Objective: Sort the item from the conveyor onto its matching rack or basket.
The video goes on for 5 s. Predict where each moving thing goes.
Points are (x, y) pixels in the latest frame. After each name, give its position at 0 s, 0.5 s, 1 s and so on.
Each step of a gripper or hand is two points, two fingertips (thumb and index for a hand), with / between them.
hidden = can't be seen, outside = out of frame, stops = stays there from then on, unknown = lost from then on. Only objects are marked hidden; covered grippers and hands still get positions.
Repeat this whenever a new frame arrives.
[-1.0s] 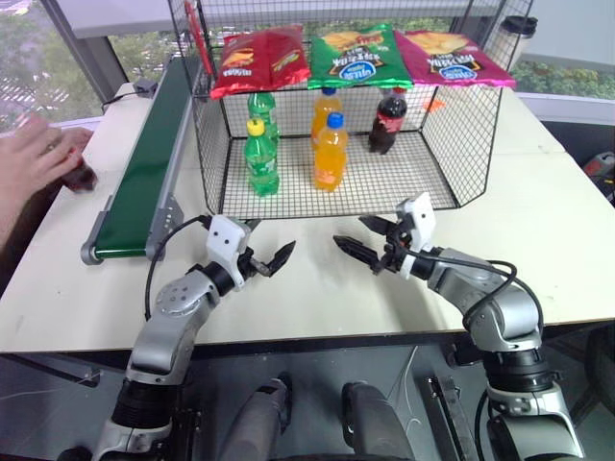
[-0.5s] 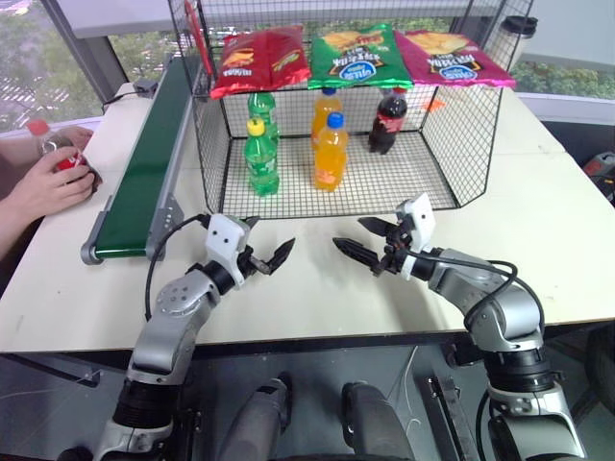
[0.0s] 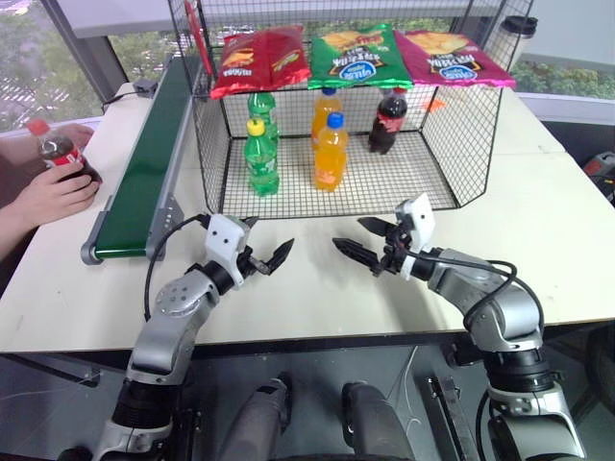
cola bottle with red cap: (64, 157) (55, 132) (162, 55) (157, 69) (148, 89) (138, 113) (122, 148) (107, 184) (120, 170) (247, 182) (316, 213)
left gripper: (259, 216)/(295, 238) (259, 219)/(294, 240) (258, 220)/(293, 242) (252, 208)/(288, 232) (160, 183)/(209, 187) (89, 199)/(147, 193) (94, 200)/(151, 195) (108, 202)/(156, 199) (125, 183)/(169, 180) (240, 203)/(278, 219) (316, 227)/(337, 248)
right gripper: (332, 239)/(357, 219) (332, 239)/(357, 220) (330, 240)/(355, 221) (326, 242)/(349, 217) (314, 236)/(337, 204) (301, 233)/(322, 198) (299, 232)/(320, 197) (301, 234)/(321, 199) (302, 233)/(323, 198) (307, 198)/(332, 164) (306, 190)/(332, 158)
hand on the left: (60, 168)/(84, 165) (53, 135)/(79, 134) (151, 50)/(176, 48) outside outside outside outside outside outside outside outside
hand on the right: (78, 148)/(94, 132) (77, 144)/(93, 133) outside (41, 158)/(56, 153) (36, 155)/(53, 153) (24, 164)/(40, 175) outside outside outside outside outside

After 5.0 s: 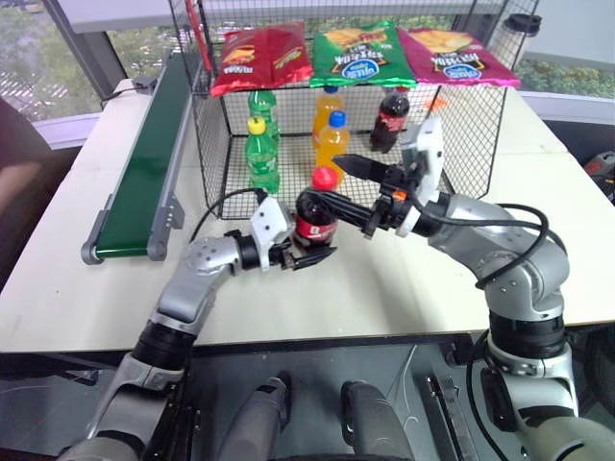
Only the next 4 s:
cola bottle with red cap: (316, 213) (327, 212) (327, 208) (358, 183) (393, 167) (408, 158) stops
left gripper: (316, 227)/(337, 248) (323, 228)/(346, 249) (325, 212)/(351, 238) (292, 221)/(318, 252) (277, 211)/(309, 235) (271, 206)/(305, 228) (271, 206)/(305, 228) (269, 208)/(303, 230) (261, 212)/(296, 234)
right gripper: (306, 190)/(332, 158) (310, 184)/(330, 165) (310, 181)/(330, 164) (348, 148)/(370, 141) (387, 133)/(407, 127) (400, 124)/(428, 117) (399, 122)/(438, 112) (386, 150)/(423, 137) (344, 229)/(372, 209)

